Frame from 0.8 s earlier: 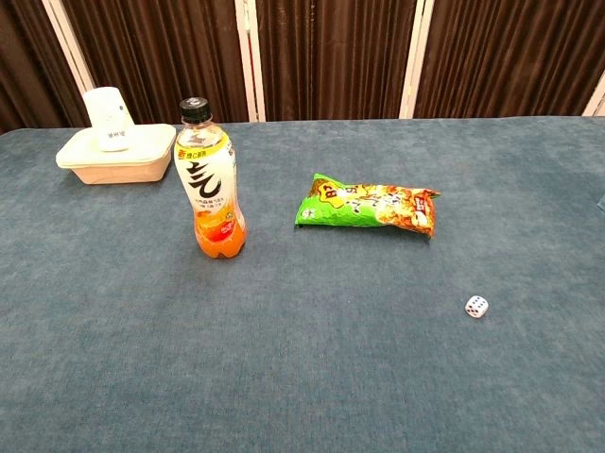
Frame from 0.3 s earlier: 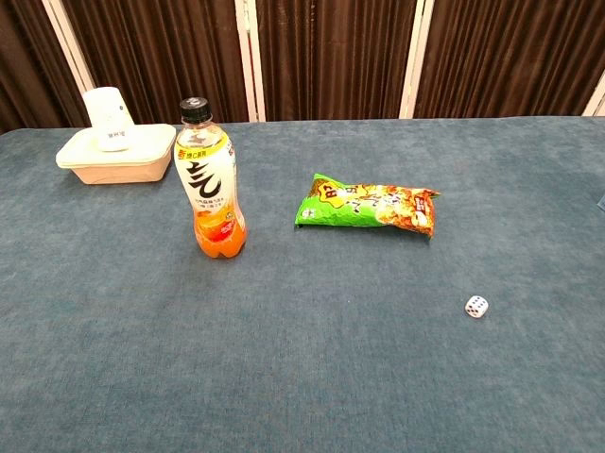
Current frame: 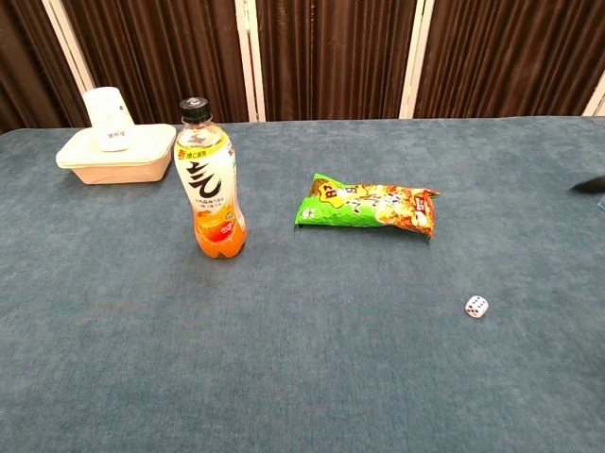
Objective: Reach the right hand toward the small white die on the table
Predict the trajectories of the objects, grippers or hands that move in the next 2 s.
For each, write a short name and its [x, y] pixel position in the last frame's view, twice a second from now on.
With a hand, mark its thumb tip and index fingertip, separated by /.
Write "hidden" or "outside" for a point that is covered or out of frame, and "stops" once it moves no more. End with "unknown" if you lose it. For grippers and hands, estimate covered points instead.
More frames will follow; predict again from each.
right black and silver robot hand: [603, 255]/[571, 189] [555, 326]/[474, 273] [556, 338]/[479, 287] [559, 347]/[486, 300] [562, 347]/[493, 305]

